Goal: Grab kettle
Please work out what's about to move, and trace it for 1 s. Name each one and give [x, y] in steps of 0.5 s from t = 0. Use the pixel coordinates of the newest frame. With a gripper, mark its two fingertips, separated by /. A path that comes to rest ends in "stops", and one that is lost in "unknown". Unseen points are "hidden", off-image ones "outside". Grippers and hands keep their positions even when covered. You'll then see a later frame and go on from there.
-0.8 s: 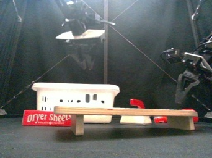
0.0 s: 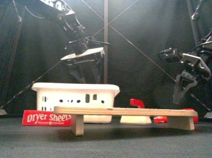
left gripper: [85, 85]/[97, 84] [85, 96]/[97, 95] [86, 92]/[93, 91]

